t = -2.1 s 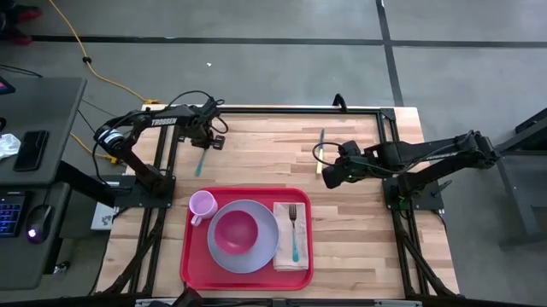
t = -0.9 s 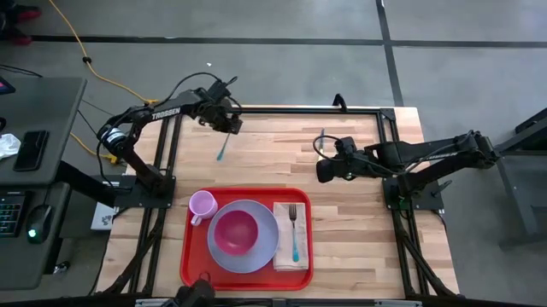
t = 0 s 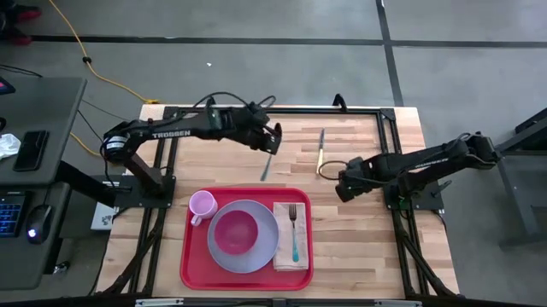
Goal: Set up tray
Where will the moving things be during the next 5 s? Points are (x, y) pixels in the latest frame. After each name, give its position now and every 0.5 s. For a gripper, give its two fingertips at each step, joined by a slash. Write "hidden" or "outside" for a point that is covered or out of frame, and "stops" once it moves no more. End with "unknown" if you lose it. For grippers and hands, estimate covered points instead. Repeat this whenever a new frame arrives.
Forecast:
spoon with teal handle: (271, 153) (282, 170) (285, 184) (288, 190) (294, 192) (297, 193) (299, 193) (296, 189) (294, 184) (290, 179) (286, 176)
robot's left gripper: (274, 145)/(275, 145) (285, 162)/(286, 162) (288, 175)/(289, 175) (290, 182)/(291, 182) (296, 183)/(297, 184) (298, 185)/(299, 185) (302, 186)/(303, 186) (299, 185)/(300, 185) (293, 175)/(295, 175) (291, 167)/(293, 167) (287, 167)/(289, 167)
robot's right gripper: (353, 188)/(357, 186) (346, 198)/(349, 196) (316, 207)/(318, 205) (303, 206)/(303, 204) (302, 202)/(303, 200) (298, 196)/(300, 191) (298, 195)/(299, 189) (299, 195)/(302, 191) (300, 190)/(304, 187) (294, 193)/(299, 189) (287, 189)/(292, 184)

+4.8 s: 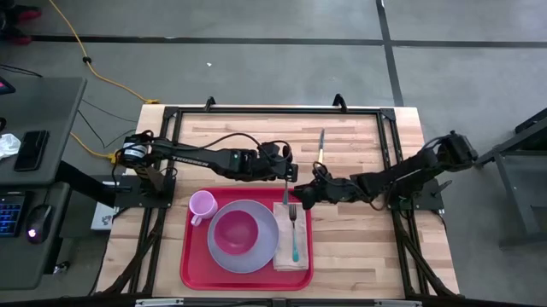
spoon with teal handle: (286, 176) (287, 176) (287, 176) (288, 176) (289, 176) (289, 178) (289, 180) (289, 182) (286, 191) (290, 172) (293, 153)
robot's left gripper: (287, 167)/(289, 167) (288, 167)/(289, 167) (288, 168)/(290, 168) (289, 167)/(291, 168) (290, 168)/(291, 168) (289, 171)/(293, 171) (285, 169)/(290, 171) (280, 167)/(286, 169) (282, 166)/(289, 168) (276, 163)/(282, 166) (262, 148)/(268, 151)
robot's right gripper: (289, 192)/(294, 189) (286, 185)/(292, 180) (282, 187)/(287, 183) (285, 184)/(287, 183) (286, 183)/(286, 183) (285, 185)/(285, 185) (285, 186)/(285, 186) (284, 184)/(284, 184) (285, 186)/(285, 186) (286, 174)/(286, 174) (298, 147)/(298, 147)

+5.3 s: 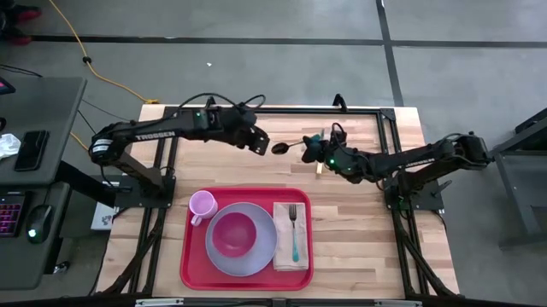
spoon with teal handle: (296, 143) (300, 140) (302, 145) (307, 150) (310, 151) (310, 151) (308, 151) (307, 150) (307, 148) stops
robot's left gripper: (258, 141)/(264, 143) (248, 139)/(254, 141) (242, 148)/(248, 151) (255, 153)/(260, 156) (271, 153)/(274, 155) (273, 150)/(276, 152) (276, 152)/(279, 154) stops
robot's right gripper: (302, 137)/(302, 137) (312, 127)/(312, 127) (309, 144)/(309, 144) (316, 144)/(316, 144) (323, 146)/(323, 146) (320, 147)/(320, 147) (319, 146)/(319, 146) (316, 143)/(316, 143) (317, 143)/(317, 143) (317, 138)/(317, 138) (317, 136)/(317, 136)

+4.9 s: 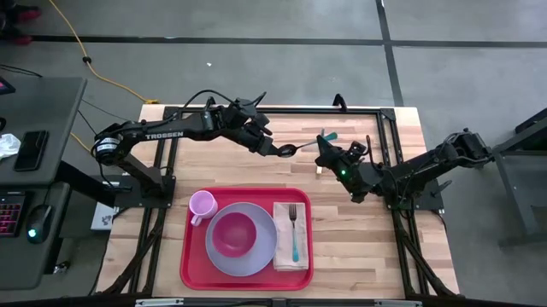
spoon with teal handle: (308, 144) (308, 144) (307, 144) (304, 146) (300, 149) (296, 152) (290, 158) (281, 161) (279, 160) (284, 158) (288, 159)
robot's left gripper: (277, 152)/(280, 153) (281, 149)/(283, 150) (281, 150)/(282, 150) (280, 152)/(280, 152) (277, 157)/(277, 157) (272, 159)/(272, 159) (264, 163)/(264, 163) (253, 165)/(253, 165) (249, 160)/(249, 160) (258, 157)/(258, 157) (259, 160)/(260, 160)
robot's right gripper: (317, 136)/(317, 136) (316, 136)/(316, 136) (317, 136)/(317, 136) (316, 136)/(316, 136) (314, 137)/(314, 137) (313, 136)/(315, 136) (315, 134)/(320, 134) (308, 143)/(313, 137) (299, 163)/(301, 154) (297, 178)/(297, 169) (291, 175)/(291, 166)

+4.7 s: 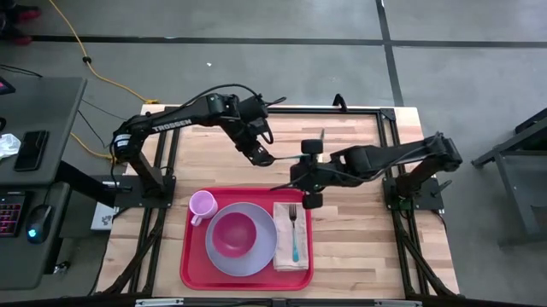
spoon with teal handle: (286, 158) (290, 159) (291, 159) (291, 161) (290, 163) (292, 165) (294, 167) stops
robot's left gripper: (258, 158)/(259, 158) (261, 159)/(261, 159) (264, 160)/(264, 160) (264, 161)/(264, 161) (263, 164)/(263, 164) (267, 170)/(267, 170) (270, 170)/(270, 170) (270, 171)/(270, 171) (270, 171)/(270, 171) (271, 170)/(271, 170) (272, 166)/(274, 168)
robot's right gripper: (293, 178)/(293, 169) (291, 172)/(291, 163) (291, 167)/(291, 161) (292, 168)/(291, 163) (288, 165)/(288, 160) (292, 173)/(292, 167) (295, 175)/(294, 170) (295, 172)/(295, 167) stops

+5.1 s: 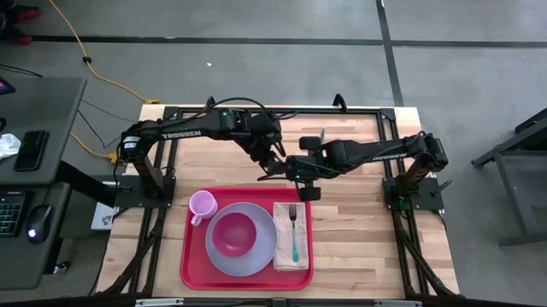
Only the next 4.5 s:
spoon with teal handle: (297, 168) (300, 170) (300, 181) (295, 207) (283, 229) (282, 234) (283, 233) (284, 233) (285, 235) (284, 238)
robot's left gripper: (273, 165)/(275, 167) (276, 158)/(278, 160) (241, 131)/(244, 134) (219, 125)/(222, 128) (209, 133)/(212, 136) (212, 131)/(215, 134) (216, 130)/(218, 133) (218, 132)/(221, 135) stops
robot's right gripper: (298, 169)/(298, 169) (301, 171)/(301, 171) (302, 182)/(302, 182) (288, 204)/(288, 204) (280, 228)/(280, 228) (278, 232)/(278, 232) (282, 228)/(282, 228) (281, 228)/(281, 228) (283, 230)/(283, 230) (282, 232)/(284, 232)

